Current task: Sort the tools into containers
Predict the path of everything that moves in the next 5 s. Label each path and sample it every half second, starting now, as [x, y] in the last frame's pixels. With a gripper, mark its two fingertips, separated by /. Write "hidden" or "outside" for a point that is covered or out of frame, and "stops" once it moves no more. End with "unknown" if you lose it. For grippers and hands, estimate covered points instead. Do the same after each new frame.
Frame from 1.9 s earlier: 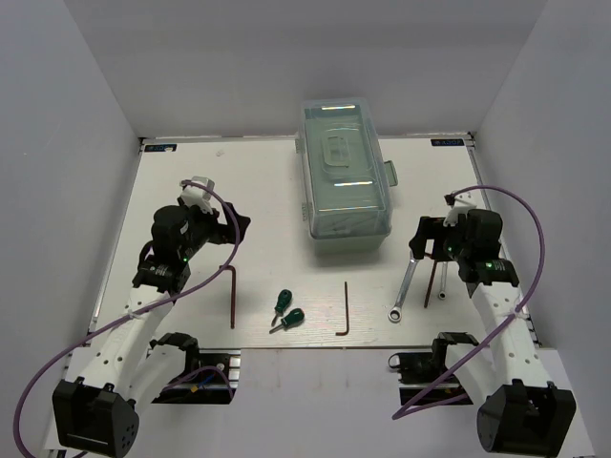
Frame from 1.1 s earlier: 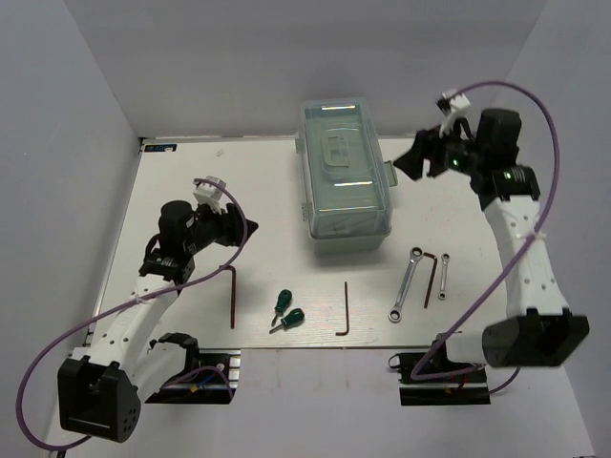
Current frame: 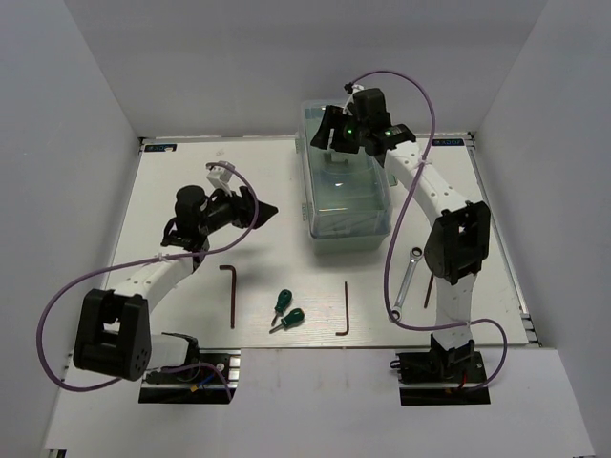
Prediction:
green toolbox with clear lid: [345, 176] [345, 176] [345, 176] [344, 177] [344, 177] [344, 175] [342, 173] [342, 173] [339, 171] [334, 168] [330, 169]
robot's left gripper: [260, 204]/[276, 209] [268, 173]/[280, 176] [288, 155]/[299, 158] [315, 150]/[323, 153] [323, 148]/[335, 149] [331, 146]/[341, 146] [333, 141]/[339, 141] [333, 141]/[339, 141] [327, 138]/[332, 138] [279, 133]/[282, 132] [233, 161]/[258, 151]
robot's right gripper: [312, 143]/[331, 146] [315, 144]/[329, 148] [318, 142]/[329, 147] [316, 141]/[327, 147] [319, 139]/[328, 146] [348, 131]/[370, 138] [391, 167]/[414, 172] [388, 178]/[390, 179] [392, 176]/[393, 176] [401, 175]/[402, 176] [409, 175]/[410, 176]

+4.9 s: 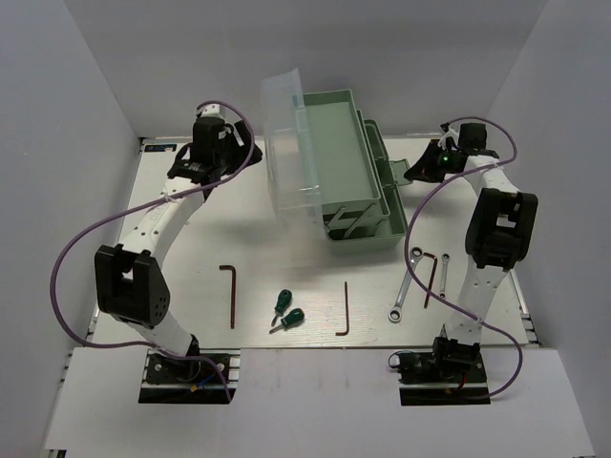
green toolbox with clear lid: [331, 167] [325, 175] [321, 179] stops
large silver wrench: [406, 284] [406, 284] [406, 284] [406, 284] [406, 284] [408, 283] [414, 278] [418, 239] [390, 204] [365, 207] [356, 214]
robot's left gripper: [236, 161]/[260, 152] [201, 177]/[229, 164] [195, 194]/[223, 183] [239, 233]/[245, 234] [277, 257]/[287, 261] [307, 280]/[322, 290] [320, 291]/[337, 303] [326, 298]/[344, 311] [333, 296]/[354, 310] [335, 288]/[352, 301] [310, 276]/[331, 294]
robot's right gripper: [407, 175]/[408, 176] [410, 177]/[411, 178] [405, 179]/[421, 188] [434, 234]/[434, 234] [402, 282]/[420, 281] [403, 286]/[414, 286] [413, 282]/[417, 283] [427, 245]/[431, 245] [386, 199]/[389, 199] [371, 185]/[385, 184] [440, 254]/[452, 254]

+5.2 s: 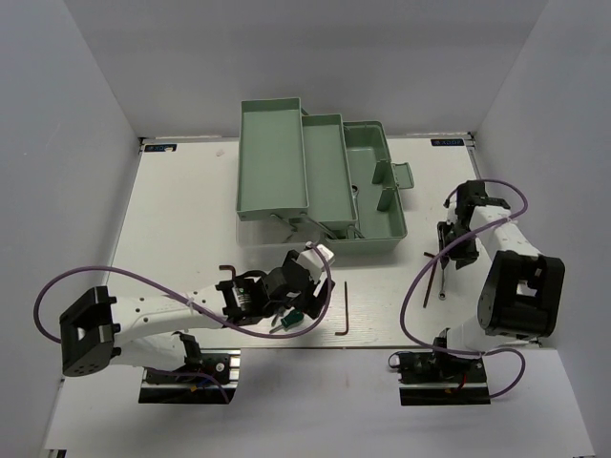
small silver wrench: [444, 277] [444, 277] [447, 277] [408, 210] [362, 210] [364, 211] [364, 211] [364, 211] hidden [364, 211] [364, 211]
thin brown hex key: [346, 310] [346, 310] [346, 310] [346, 310] [346, 310] [345, 307] [344, 306] [361, 280] hidden hidden hidden
robot's left gripper: [306, 277]/[327, 296] [308, 280]/[329, 299] [313, 289]/[334, 306] [329, 300]/[349, 313] [344, 291]/[362, 299] [340, 296]/[353, 300] [349, 301]/[349, 301] [368, 272]/[368, 272] [349, 188]/[349, 188] [321, 150]/[342, 154] [300, 152]/[329, 157]
robot's right gripper: [444, 267]/[456, 267] [439, 278]/[448, 278] [446, 278]/[446, 278] [411, 211]/[411, 211] [364, 203]/[379, 201] [405, 221]/[422, 221] [425, 246]/[453, 251] [427, 272]/[453, 278] [424, 271]/[444, 275] [422, 277]/[437, 281] [425, 273]/[435, 276]

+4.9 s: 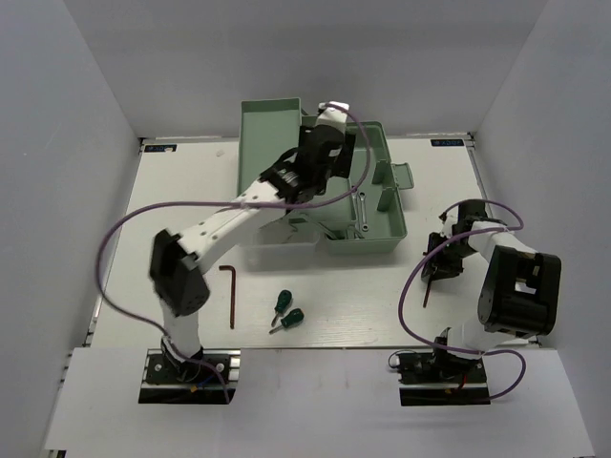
medium brown hex key: [430, 279] [436, 274] [424, 223] [363, 192] [323, 197] [322, 199] stops
thick brown hex key: [232, 294] [232, 294] [232, 294] [232, 294] [234, 293] [242, 290] [253, 294] [301, 260] [331, 206] [325, 186] [316, 186]
robot's left gripper: [315, 149]/[342, 155] [230, 242]/[258, 241] [230, 284]/[257, 283] [231, 290]/[257, 287] [230, 296]/[248, 294] [242, 291]/[244, 291] [252, 294]/[253, 294] [315, 256]/[316, 257] [345, 174]/[346, 174] [333, 159]/[353, 163] [279, 188]/[295, 192]
robot's right gripper: [424, 275]/[434, 277] [434, 273]/[434, 273] [444, 229]/[444, 229] [342, 175]/[342, 175] [321, 191]/[335, 188] [360, 191]/[375, 186] [372, 236]/[389, 227] [371, 285]/[372, 280] [374, 300]/[375, 291] [361, 299]/[362, 286] [332, 309]/[328, 291]

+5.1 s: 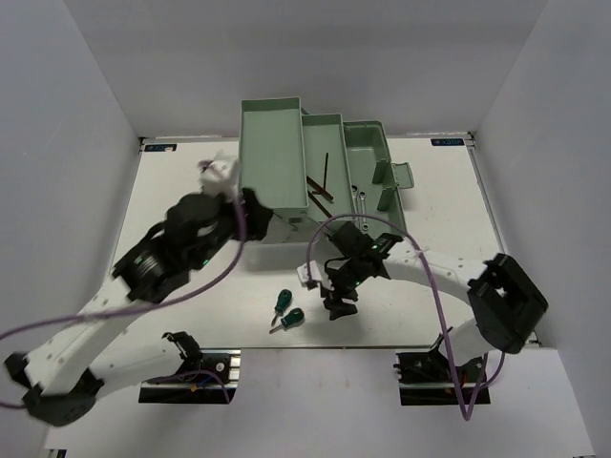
stubby green screwdriver: [288, 320] [288, 320] [289, 320] [307, 293] [273, 186] [268, 164] [270, 155] [270, 150] [270, 150] hidden [269, 151]
stubby green screwdriver: [282, 305] [282, 305] [282, 305] [281, 305] [281, 305] [281, 305] [282, 305] [293, 300] hidden hidden [270, 172]
robot's left gripper: [251, 208]/[273, 211] [215, 283]/[238, 282] [214, 290]/[239, 287] [252, 296]/[265, 294] [262, 290]/[285, 291] [260, 300]/[284, 304] [268, 297]/[290, 302] [287, 294]/[298, 298] [280, 177]/[296, 178] [266, 161]/[282, 162] [263, 148]/[263, 148]
robot's right gripper: [329, 318]/[321, 297] [301, 320]/[292, 298] [301, 322]/[296, 311] [323, 300]/[317, 287] [276, 176]/[281, 163] [281, 167]/[288, 156] [357, 155]/[359, 154] [375, 208]/[402, 194] [402, 254]/[403, 253] [371, 280]/[376, 262] [329, 278]/[327, 262]

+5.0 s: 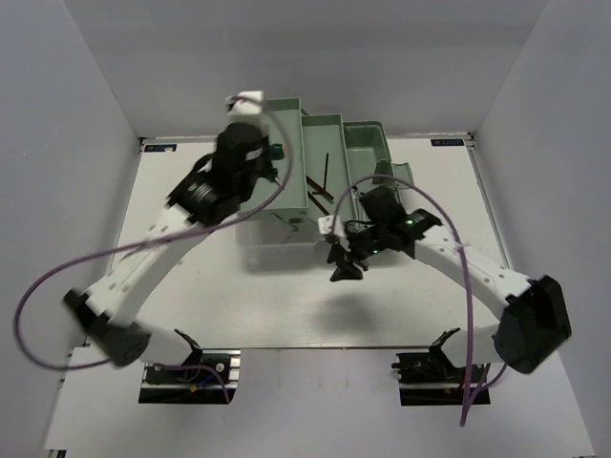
thin brown hex key: [325, 175] [325, 175] [325, 175] [325, 175] [325, 175] [326, 174] [331, 172] [338, 170] stops
medium brown hex key: [319, 203] [319, 203] [319, 203] [319, 203] [319, 203] [319, 203] hidden hidden hidden hidden [343, 198]
thick brown hex key: [315, 185] [315, 185] [315, 185] [315, 185] [315, 185] [318, 184] [324, 182] hidden hidden hidden [336, 177]
stubby green screwdriver: [269, 151] [269, 151] [269, 151] [269, 151] [269, 151] [272, 150] [279, 148] [293, 142] [297, 140] [293, 132] [283, 120]
stubby green screwdriver: [270, 172] [269, 172] [269, 172] [269, 172] [269, 172] [273, 171] [284, 168] [299, 162] [304, 160] stops
robot's left gripper: [263, 148]/[263, 148] [198, 280]/[223, 271] [214, 300]/[237, 287] [240, 300]/[258, 287] [229, 297]/[247, 283] [221, 302]/[238, 289] [243, 299]/[253, 290] [253, 273]/[261, 262] [253, 252]/[262, 241] stops
robot's right gripper: [329, 278]/[326, 262] [274, 261]/[272, 244] [268, 253]/[268, 253] [256, 226]/[256, 224] [265, 258]/[263, 245] [260, 249]/[260, 249] [267, 249]/[267, 247] [268, 245]/[268, 243] [268, 260]/[269, 231] [279, 257]/[279, 257] [386, 132]/[386, 132]

